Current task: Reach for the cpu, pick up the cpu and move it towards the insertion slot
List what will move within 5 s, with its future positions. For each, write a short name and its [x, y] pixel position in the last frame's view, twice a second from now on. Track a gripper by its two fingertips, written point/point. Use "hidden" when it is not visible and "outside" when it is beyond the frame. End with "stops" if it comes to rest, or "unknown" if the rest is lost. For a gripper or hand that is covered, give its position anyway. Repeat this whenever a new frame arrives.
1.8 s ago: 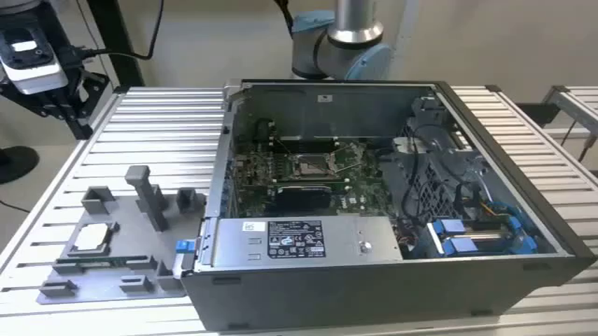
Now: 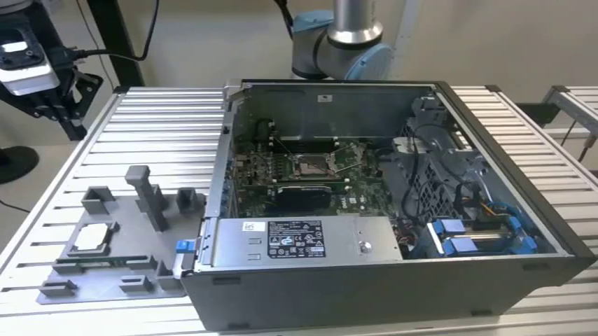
black robot gripper: [75, 139]/[83, 138] [69, 142]/[78, 141] [65, 146]/[74, 145] [62, 149]/[71, 148] [60, 150]/[70, 149] [58, 151]/[70, 150] [56, 152]/[70, 151] [52, 152]/[71, 152] [44, 151]/[78, 151] [40, 151]/[81, 150] [39, 151]/[82, 150]

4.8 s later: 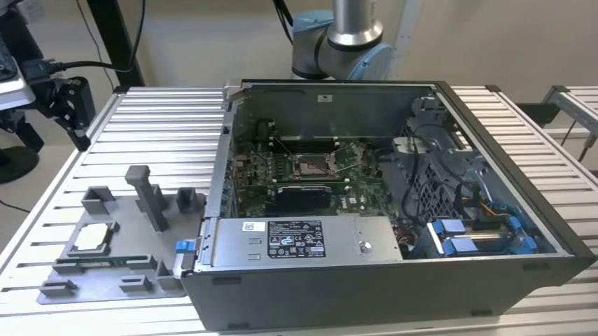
black robot gripper: [38, 150]/[82, 149] [39, 151]/[83, 150] [41, 154]/[84, 153] [43, 157]/[86, 156] [45, 160]/[87, 159] [46, 164]/[89, 163] [49, 167]/[91, 166] [51, 170]/[93, 169] stops

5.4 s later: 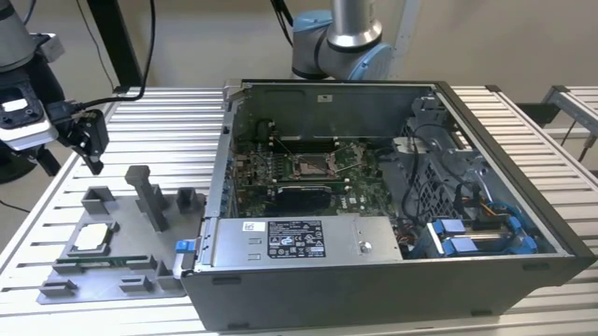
black robot gripper: [54, 175]/[95, 174] [56, 177]/[97, 176] [58, 180]/[98, 178] [59, 182]/[100, 181] [61, 185]/[101, 183] [62, 187]/[102, 185] [64, 189]/[104, 188] [66, 192]/[105, 190] [66, 194]/[105, 192] [66, 196]/[106, 195] [66, 199]/[105, 198]

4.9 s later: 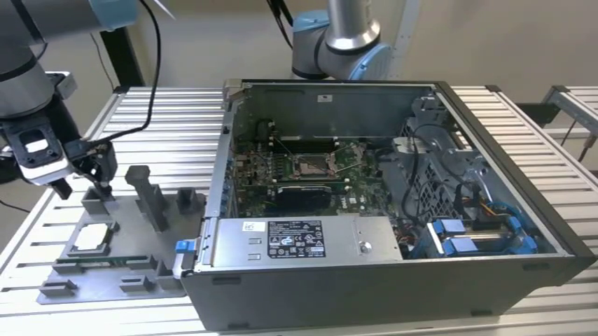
black robot gripper: [66, 198]/[106, 197] [65, 203]/[104, 203] [64, 209]/[103, 208] [62, 216]/[102, 214] [61, 223]/[100, 221] [62, 228]/[101, 226] [64, 232]/[102, 230] [66, 235]/[105, 233] [68, 238]/[106, 236] stops

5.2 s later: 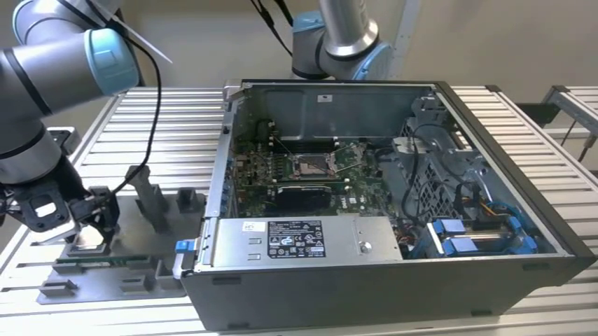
silver square CPU: [92, 236] [92, 236] [91, 236] [91, 236] [91, 236] [91, 236] [91, 236] [86, 231] [80, 224] [77, 221] [75, 219]
black robot gripper: [71, 243]/[108, 241] [72, 243]/[109, 242] [73, 243]/[108, 242] [75, 243]/[106, 242] [76, 243]/[105, 242] [76, 243]/[105, 242] [76, 243]/[105, 242] [71, 238]/[101, 236] [66, 231]/[96, 229] [62, 228]/[93, 226] [61, 226]/[92, 224]

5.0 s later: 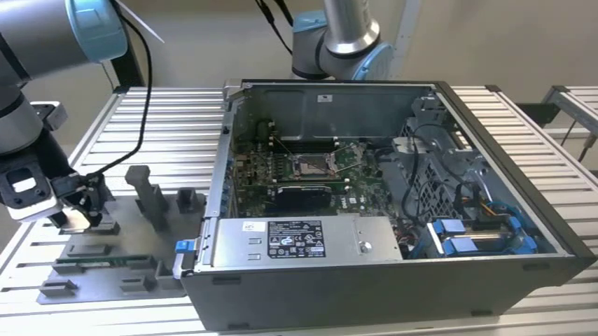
silver square CPU: [75, 219] [73, 218] [72, 217] [70, 213] [68, 210] [65, 206] [61, 202] [57, 198] [52, 193] [49, 190] [48, 188]
black robot gripper: [61, 226]/[92, 224] [60, 224]/[91, 223] [59, 223]/[90, 221] [56, 220]/[88, 218] [54, 217]/[85, 215] [51, 213]/[83, 212] [46, 208]/[79, 207] [42, 203]/[75, 203] [37, 199]/[71, 198] [34, 195]/[68, 194] [33, 193]/[67, 192]

